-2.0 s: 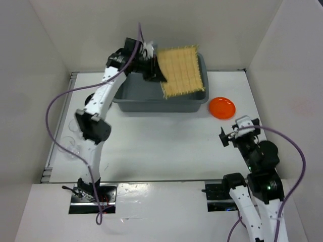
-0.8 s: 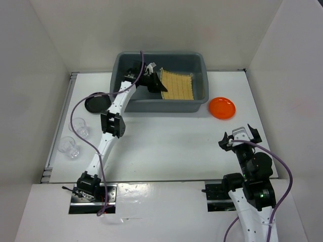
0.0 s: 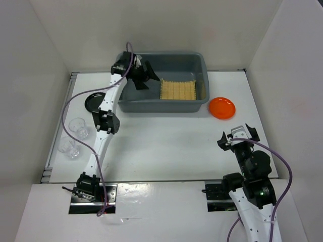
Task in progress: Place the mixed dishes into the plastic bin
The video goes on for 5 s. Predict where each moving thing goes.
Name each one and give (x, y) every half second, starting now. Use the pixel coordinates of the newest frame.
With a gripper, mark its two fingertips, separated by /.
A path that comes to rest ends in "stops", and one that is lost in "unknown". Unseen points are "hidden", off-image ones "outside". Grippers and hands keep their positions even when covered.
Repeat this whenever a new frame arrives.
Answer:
orange plate: (222, 108) (222, 108) (222, 108) (222, 108) (223, 106) (232, 91) (241, 75) (213, 50) (180, 68) (178, 89) (181, 92)
robot's left gripper: (149, 88)/(159, 80) (110, 60)/(129, 54) (95, 110)/(114, 106) (99, 115)/(118, 112) (101, 121)/(118, 117) (102, 124)/(119, 120) (103, 122)/(120, 118) (104, 121)/(121, 117) (89, 119)/(107, 112) (82, 123)/(99, 115) (77, 108)/(94, 99)
robot's right gripper: (224, 131)/(245, 123) (225, 109)/(244, 104) (230, 103)/(245, 105) (226, 108)/(239, 111) (227, 103)/(235, 106) (222, 113)/(223, 113) (236, 112)/(236, 112) (239, 31)/(239, 31) (182, 75)/(182, 75) (186, 86)/(189, 84) (186, 82)/(198, 77)

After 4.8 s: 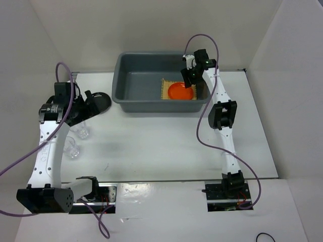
black plate: (98, 102) (98, 102) (98, 102) (99, 102) (105, 101) (99, 95) (89, 82) (103, 84) (134, 63) (167, 73) (182, 86)
robot's left gripper: (80, 120)/(98, 112) (81, 102)/(91, 91) (84, 101)/(94, 91) (82, 107)/(93, 98) (92, 105)/(97, 99) (98, 103)/(98, 103) (71, 89)/(71, 89) (93, 92)/(93, 92) (121, 73)/(121, 73) (163, 67)/(163, 67) (172, 90)/(172, 90)
robot's right gripper: (186, 88)/(194, 84) (196, 60)/(211, 52) (224, 69)/(242, 61) (241, 84)/(260, 79) (245, 95)/(264, 91) (245, 99)/(265, 95) (240, 107)/(259, 103) (233, 132)/(252, 129) (229, 128)/(248, 124) (228, 126)/(248, 122) (227, 125)/(247, 121)

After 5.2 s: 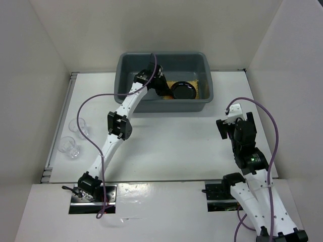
clear plastic cup: (79, 128) (79, 128) (79, 128) (79, 128) (79, 128) (80, 125) (86, 70) (129, 71) (141, 84) (137, 85) (137, 85)
robot's left gripper: (172, 94)/(172, 94) (171, 95)/(175, 92) (151, 77)/(163, 69) (86, 108)/(100, 97) (79, 120)/(93, 110) (87, 121)/(87, 121) (88, 55)/(88, 55) (137, 52)/(137, 52) (148, 83)/(148, 83) (135, 81)/(146, 79) (87, 71)/(103, 60)
robot's right gripper: (226, 125)/(246, 120) (224, 125)/(244, 120) (223, 125)/(242, 120) (211, 128)/(229, 119) (210, 129)/(227, 120) (208, 130)/(225, 120) (208, 130)/(224, 120) (206, 131)/(222, 121) (206, 131)/(222, 121) (206, 131)/(222, 121) (200, 134)/(215, 122)

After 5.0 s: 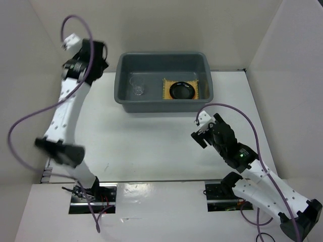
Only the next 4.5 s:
clear plastic cup: hidden (69, 147) (71, 147) (77, 116) (115, 77) (138, 91) (137, 93) stops
robot's left gripper: (82, 78)/(98, 65) (63, 139)/(74, 124) (71, 149)/(81, 135) (73, 114)/(73, 114) (120, 69)/(120, 69) (145, 91)/(145, 91) (143, 97)/(144, 97) (133, 87)/(148, 88) (92, 92)/(111, 88) (67, 130)/(84, 124)

